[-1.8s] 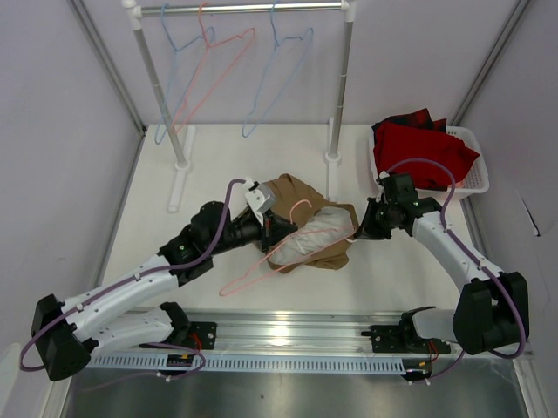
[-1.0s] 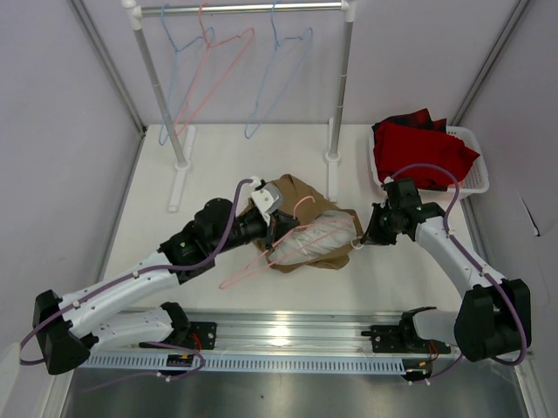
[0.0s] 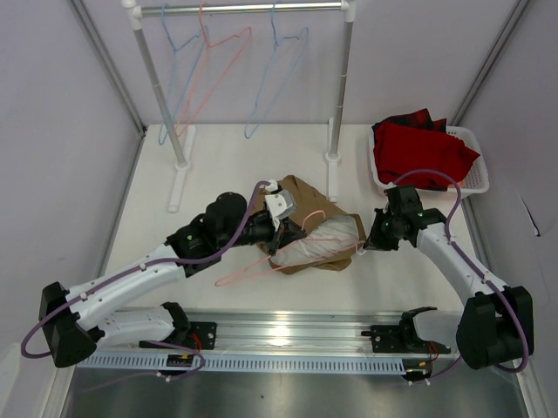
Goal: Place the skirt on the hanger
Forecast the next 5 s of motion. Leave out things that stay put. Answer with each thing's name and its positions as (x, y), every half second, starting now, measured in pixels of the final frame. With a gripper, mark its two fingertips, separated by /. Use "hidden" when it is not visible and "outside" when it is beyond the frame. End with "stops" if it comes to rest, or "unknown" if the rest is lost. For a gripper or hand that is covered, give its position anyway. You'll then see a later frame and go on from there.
pink wire hanger: (292, 251) (295, 251) (297, 253) (300, 254) (307, 256) (314, 258) (316, 250) (329, 238) (331, 246) (331, 253) (331, 253)
brown skirt with white lining: (307, 226) (307, 226) (307, 226) (307, 226) (308, 226) (308, 226) (307, 228) (307, 231) (311, 234) stops
robot's left gripper: (306, 234)/(306, 234) (310, 233)/(310, 233) (313, 237)/(313, 237) (317, 239)/(317, 239) (328, 239)/(328, 239) (335, 240)/(335, 240) (340, 229)/(340, 229) (350, 215)/(350, 215) (342, 229)/(342, 229) stops
robot's right gripper: (365, 246)/(365, 246) (365, 247)/(365, 247) (365, 247)/(365, 247) (365, 246)/(365, 246) (364, 245)/(364, 245) (364, 245)/(364, 245) (361, 245)/(361, 245) (361, 254)/(361, 254) (353, 249)/(364, 251) (335, 231)/(349, 230) (326, 242)/(339, 238)

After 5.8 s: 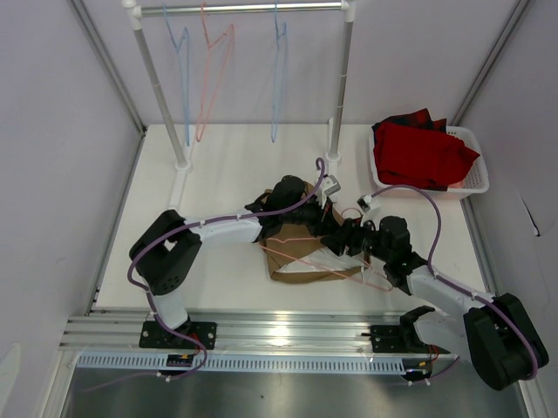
pink wire hanger: (330, 254) (335, 257) (332, 257) (329, 251) (329, 245) (330, 243) (331, 241) (332, 238) (331, 239) stops
robot's left gripper: (342, 231)/(342, 231) (342, 230)/(342, 230) (327, 211)/(338, 220) (274, 205)/(289, 209) (262, 255)/(278, 262) (261, 250)/(277, 260) (267, 240)/(281, 249) (268, 228)/(269, 228) (277, 225)/(277, 224) stops
robot's right gripper: (321, 238)/(332, 235) (327, 237)/(329, 236) (327, 236)/(328, 236) (328, 230)/(329, 230) (329, 224)/(330, 224) (329, 224)/(330, 224) (329, 223)/(330, 222) (330, 219)/(330, 219) (329, 219)/(330, 219) stops

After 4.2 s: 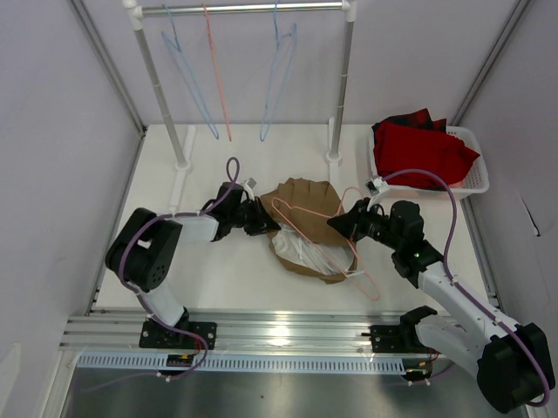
robot's left gripper: (279, 229)/(279, 228) (280, 225)/(281, 224) (276, 229)/(277, 229) (267, 233)/(272, 231) (263, 228)/(274, 227) (278, 211)/(288, 214) (279, 227)/(288, 230) (278, 228)/(286, 231) (280, 229)/(284, 230) (282, 230)/(282, 230) (283, 223)/(283, 223)

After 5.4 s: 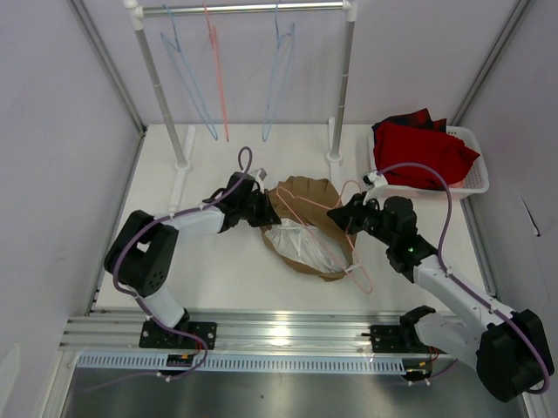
pink wire hanger: (330, 228) (327, 237) (327, 242) (328, 245) (326, 247) (325, 249) (323, 248) (320, 246) (320, 245) (322, 242) (324, 240)
robot's left gripper: (280, 222)/(280, 222) (271, 213)/(271, 213) (270, 214)/(270, 214) (269, 213)/(269, 213) (267, 214)/(267, 214) (267, 213)/(267, 213) (269, 216)/(269, 216) (272, 218)/(272, 218) (272, 209)/(272, 209) (274, 206)/(274, 206) (274, 204)/(274, 204)
robot's right gripper: (328, 212)/(329, 212) (326, 221)/(326, 220) (325, 226)/(325, 226) (326, 229)/(326, 229) (325, 232)/(325, 232) (323, 233)/(323, 233) (321, 232)/(322, 231) (320, 230)/(320, 229) (319, 228)/(319, 228) (321, 226)/(321, 226) (323, 226)/(323, 225)

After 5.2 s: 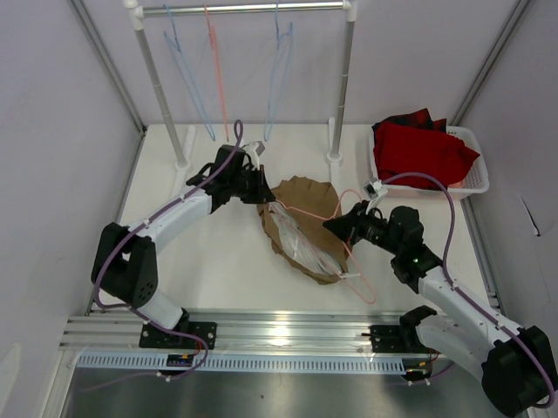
pink wire hanger: (324, 239) (326, 231) (329, 219) (324, 207) (314, 202) (302, 202) (299, 201) (298, 199) (300, 197) (300, 194) (296, 190)
brown skirt with white lining: (304, 229) (305, 230) (306, 232) (303, 231) (294, 232) (284, 244) stops
robot's left gripper: (274, 199)/(274, 199) (275, 187)/(275, 187) (274, 170)/(274, 170) (259, 156)/(259, 156) (247, 151)/(247, 151) (243, 143)/(243, 143) (251, 146)/(251, 146) (213, 150)/(213, 150) (215, 164)/(215, 164) (229, 160)/(229, 160) (245, 167)/(245, 167)
robot's right gripper: (323, 223)/(324, 223) (326, 214)/(326, 214) (330, 201)/(331, 201) (319, 191)/(320, 191) (311, 184)/(311, 184) (299, 186)/(299, 186) (296, 182)/(297, 182) (294, 181)/(295, 180) (296, 179)/(296, 178) (296, 178)/(297, 178) (292, 172)/(292, 172)

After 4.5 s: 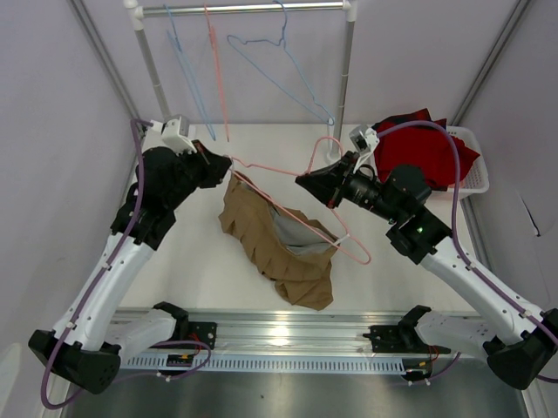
pink wire hanger: (300, 194) (296, 189) (294, 187) (291, 190) (289, 192) (286, 196) (284, 199) (276, 195) (257, 198) (224, 200) (197, 200)
brown skirt with white lining: (278, 242) (281, 243) (283, 244) (284, 248) (283, 252) (287, 258) (288, 261) (288, 259) (282, 258) (265, 257) (250, 257)
robot's left gripper: (231, 160)/(231, 160) (247, 168)/(247, 168) (226, 159)/(233, 162) (243, 147)/(251, 162) (282, 168)/(284, 182) (282, 184)/(282, 188) (278, 194)/(278, 194) (276, 185)/(276, 185) (260, 188)/(260, 188) (219, 195)/(219, 195) (187, 190)/(187, 190)
robot's right gripper: (296, 178)/(297, 177) (291, 172)/(291, 171) (289, 165)/(290, 165) (286, 172)/(286, 171) (285, 176)/(285, 175) (283, 179)/(283, 178) (279, 184)/(279, 183) (282, 176)/(292, 162) (293, 171)/(316, 152) (300, 159)/(326, 147) (304, 151)/(330, 141)

